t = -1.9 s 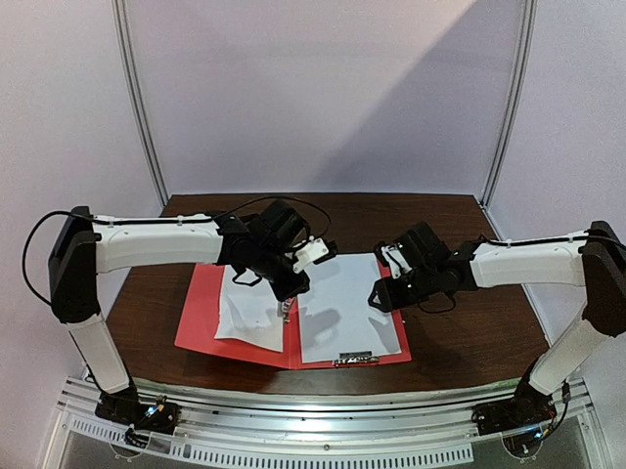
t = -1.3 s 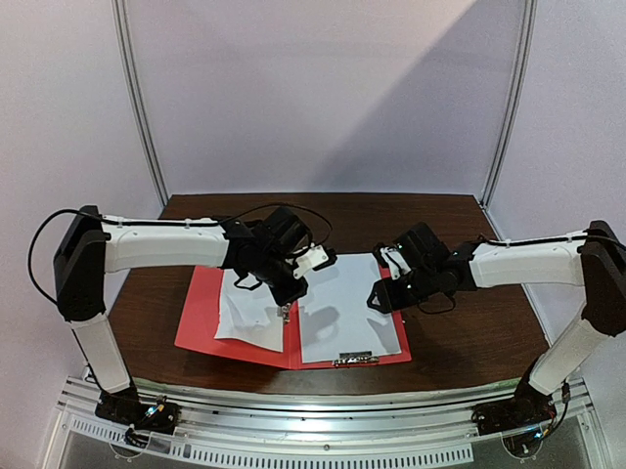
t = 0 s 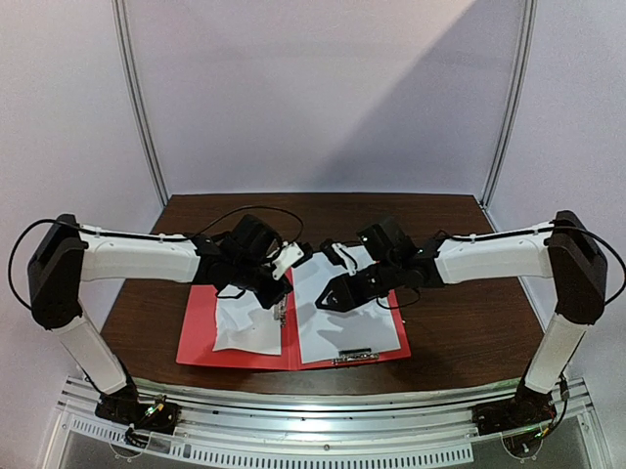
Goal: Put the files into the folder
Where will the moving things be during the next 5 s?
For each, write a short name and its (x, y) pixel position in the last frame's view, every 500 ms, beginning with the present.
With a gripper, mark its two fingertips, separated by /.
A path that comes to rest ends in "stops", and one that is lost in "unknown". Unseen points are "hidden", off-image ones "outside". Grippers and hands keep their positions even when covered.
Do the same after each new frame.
red folder: (293, 310) (291, 310) (289, 311) (286, 311) (283, 310) (280, 310) (278, 309) (276, 308) (269, 310) (260, 311) (258, 308)
creased white paper sheet: (248, 314) (246, 317) (245, 320) (243, 323) (242, 324) (240, 326) (238, 326) (236, 324) (235, 327) (233, 334) (234, 333)
smooth white paper sheet: (342, 306) (340, 300) (336, 297) (332, 295) (328, 293) (325, 291) (322, 290) (320, 289) (312, 286) (298, 279) (295, 279)
robot's left gripper: (289, 289)/(289, 289) (280, 288)/(280, 288) (277, 286)/(277, 286) (271, 288)/(272, 289) (271, 289)/(271, 289) (267, 290)/(267, 290) (262, 291)/(263, 291) (261, 293)/(261, 293) (260, 294)/(260, 294) (250, 298)/(250, 298) (247, 297)/(247, 297)
robot's right gripper: (318, 304)/(328, 300) (292, 328)/(299, 326) (287, 336)/(291, 335) (286, 333)/(289, 332) (285, 332)/(288, 331) (282, 328)/(284, 328) (279, 326)/(281, 325) stops

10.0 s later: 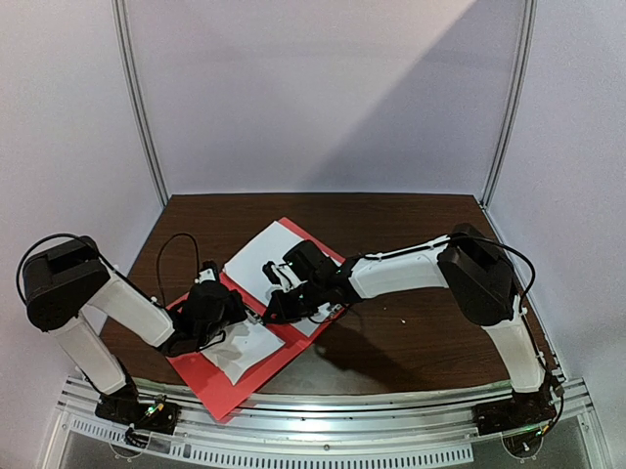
red folder: (255, 314) (260, 312) (264, 311) (269, 311) (276, 312) stops
smooth white paper sheet: (288, 278) (296, 281) (304, 285) (311, 291) (320, 297) stops
robot's left gripper: (239, 301)/(239, 301) (244, 296)/(244, 296) (247, 296)/(247, 296) (252, 294)/(252, 294) (262, 297)/(262, 297) (264, 296)/(264, 296) (257, 298)/(265, 298) (250, 300)/(264, 302) (238, 290)/(264, 294) (209, 270)/(245, 271) (174, 267)/(210, 262)
robot's right gripper: (272, 323)/(273, 323) (270, 319)/(273, 319) (271, 310)/(277, 308) (264, 301)/(269, 299) (270, 307)/(275, 305) (268, 304)/(271, 303) (267, 306)/(270, 305) (267, 309)/(270, 308) (267, 310)/(271, 309) (267, 307)/(271, 305) (264, 295)/(272, 292)

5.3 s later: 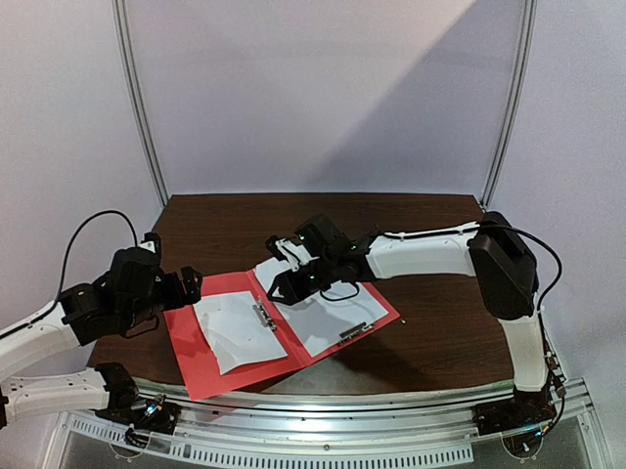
red folder: (277, 314) (277, 314) (277, 314) (294, 304) (320, 302) (336, 305) (352, 306) (354, 313) stops
creased white paper sheet: (238, 331) (238, 331) (238, 331) (252, 307) (275, 287) (300, 277) hidden hidden hidden hidden hidden
smooth white paper sheet: (319, 298) (319, 298) (319, 298) (326, 299) (345, 304) (354, 313) (354, 314) hidden hidden hidden hidden
robot's left gripper: (166, 285)/(201, 277) (152, 313)/(185, 294) (165, 330)/(193, 310) (197, 283)/(221, 264) (269, 219)/(296, 202) (307, 198)/(335, 181) (350, 229)/(377, 215) (372, 282)/(395, 273) (367, 275)/(391, 271) (344, 189)/(376, 186) (228, 189)/(269, 189)
robot's right gripper: (268, 298)/(279, 293) (270, 307)/(292, 295) (279, 307)/(304, 294) (306, 278)/(334, 268) (340, 263)/(370, 256) (359, 254)/(390, 250) (384, 233)/(415, 233) (408, 245)/(440, 246) (407, 254)/(438, 255) (403, 223)/(436, 226) (418, 221)/(452, 225)

